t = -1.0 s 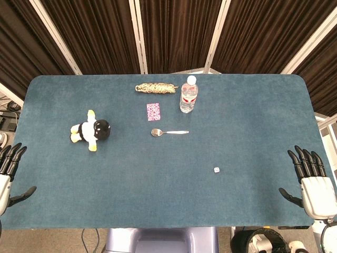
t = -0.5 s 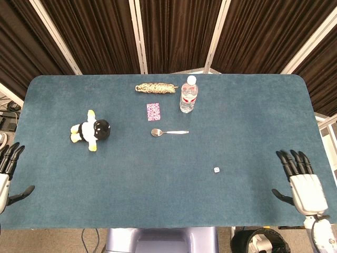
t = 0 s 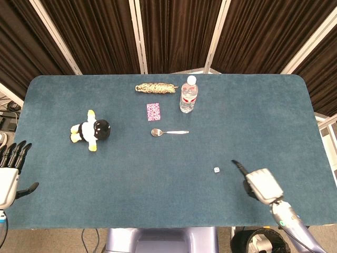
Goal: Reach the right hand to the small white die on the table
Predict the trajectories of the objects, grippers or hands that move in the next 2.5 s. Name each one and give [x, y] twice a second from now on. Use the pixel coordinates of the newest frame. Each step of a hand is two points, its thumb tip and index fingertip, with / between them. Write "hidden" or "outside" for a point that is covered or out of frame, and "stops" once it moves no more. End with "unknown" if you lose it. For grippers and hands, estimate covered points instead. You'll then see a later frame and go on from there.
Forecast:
right robot hand: [245, 181]/[232, 161] [230, 185]/[215, 168] [229, 185]/[215, 169] [231, 185]/[217, 169] [231, 188]/[217, 172] [230, 193]/[215, 179]

